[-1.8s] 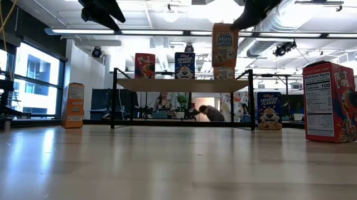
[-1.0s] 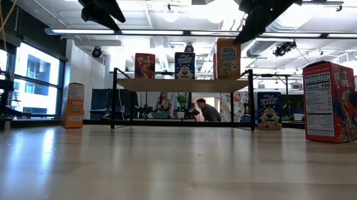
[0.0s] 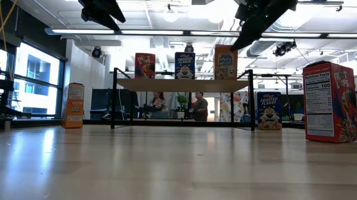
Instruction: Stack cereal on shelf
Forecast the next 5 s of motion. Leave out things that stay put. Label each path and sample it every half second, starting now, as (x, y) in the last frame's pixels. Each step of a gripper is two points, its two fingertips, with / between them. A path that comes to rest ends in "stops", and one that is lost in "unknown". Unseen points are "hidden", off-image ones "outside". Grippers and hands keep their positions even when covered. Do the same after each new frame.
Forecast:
robot's left gripper: (120, 31)/(125, 23) (120, 31)/(125, 23) (120, 31)/(125, 23) (120, 31)/(125, 23) (120, 31)/(125, 23) (121, 30)/(126, 23) (124, 26)/(128, 14) outside outside outside outside
robot's right gripper: (231, 51)/(230, 52) (230, 51)/(230, 52) (230, 48)/(230, 49) (231, 42)/(231, 43) (232, 23)/(233, 27) (236, 10)/(235, 19) (244, 7)/(242, 16) (245, 4)/(242, 14) (245, 5)/(242, 14) (245, 6)/(243, 15) (248, 8)/(246, 18)

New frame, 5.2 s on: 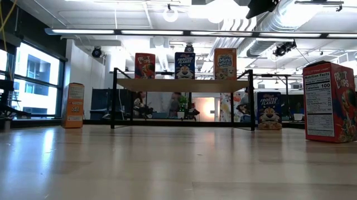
robot's right gripper: (249, 8)/(246, 18) (252, 11)/(249, 20) (255, 13)/(252, 22) (258, 15)/(255, 24) stops

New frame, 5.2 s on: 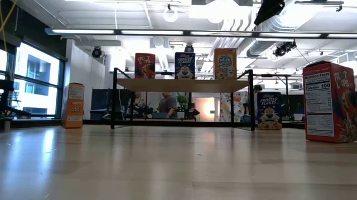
blue Frosted Flakes cereal box: hidden hidden hidden hidden (12, 56) (67, 49) (134, 56) (153, 58) (145, 63) (139, 80) (136, 89)
robot's left gripper: outside outside outside outside outside (82, 24)/(89, 12) (136, 38)/(141, 30) (152, 43)/(154, 37) (147, 48)/(146, 44) (144, 63)/(141, 60) (144, 73)/(140, 70)
robot's right gripper: (259, 16)/(255, 24) (258, 16)/(255, 24) (258, 16)/(255, 24) (258, 16)/(255, 24) (258, 16)/(255, 24) (258, 16)/(255, 24) (258, 16)/(255, 24) (259, 16)/(255, 24) (250, 21)/(247, 29) (245, 19)/(242, 28) (245, 20)/(243, 28)

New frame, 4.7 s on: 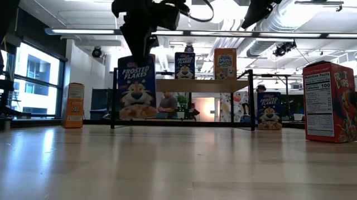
blue Frosted Flakes cereal box: (137, 87) (136, 90) (143, 91) (143, 94) (145, 102) stops
robot's left gripper: (144, 70)/(141, 67) (144, 73)/(140, 70) (149, 73)/(146, 69) (151, 75)/(147, 72) (149, 83)/(144, 79) (150, 70)/(145, 65) (145, 34)/(141, 26) (130, 5)/outside outside stops
robot's right gripper: (245, 20)/(242, 28) (245, 20)/(243, 28) (245, 20)/(243, 28) (245, 20)/(243, 28) (245, 20)/(243, 28) (244, 19)/(242, 27) (240, 5)/(237, 18) outside/(219, 11) (189, 6)/(188, 18) (166, 30)/(167, 38) (159, 50)/(162, 57)

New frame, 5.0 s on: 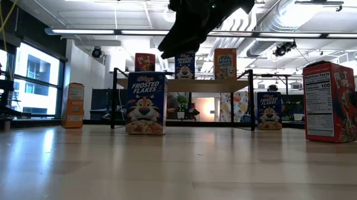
blue Frosted Flakes cereal box: (146, 103) (146, 103) (146, 103) (146, 103) (146, 103) (151, 78) (170, 47) (182, 39) (188, 35) (186, 28) (186, 43)
robot's right gripper: (159, 50)/(162, 57) (156, 61)/(160, 66) (155, 70)/(159, 74) (154, 79)/(158, 82) (155, 79)/(158, 81) (163, 54)/(165, 58) (180, 27)/(181, 32) (193, 20)/(193, 22) (197, 22)/(198, 23) (195, 10)/(195, 11) (192, 29)/(192, 32)

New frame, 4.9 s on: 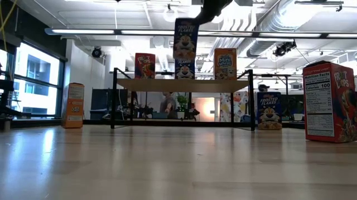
blue Frosted Flakes cereal box: (186, 39) (185, 58) (186, 61) (186, 62) stops
robot's left gripper: (120, 2)/outside (121, 2)/outside (121, 2)/outside (121, 1)/outside (121, 1)/outside (121, 1)/outside (121, 1)/outside (121, 1)/outside outside (122, 3)/outside (130, 9)/outside
robot's right gripper: (192, 25)/(192, 27) (190, 40)/(190, 43) (191, 44)/(190, 47) (190, 48)/(190, 50) (190, 49)/(189, 52) (190, 50)/(190, 53) (191, 51)/(191, 54) (192, 43)/(192, 46) (200, 23)/(199, 29) (219, 6)/(216, 15) outside

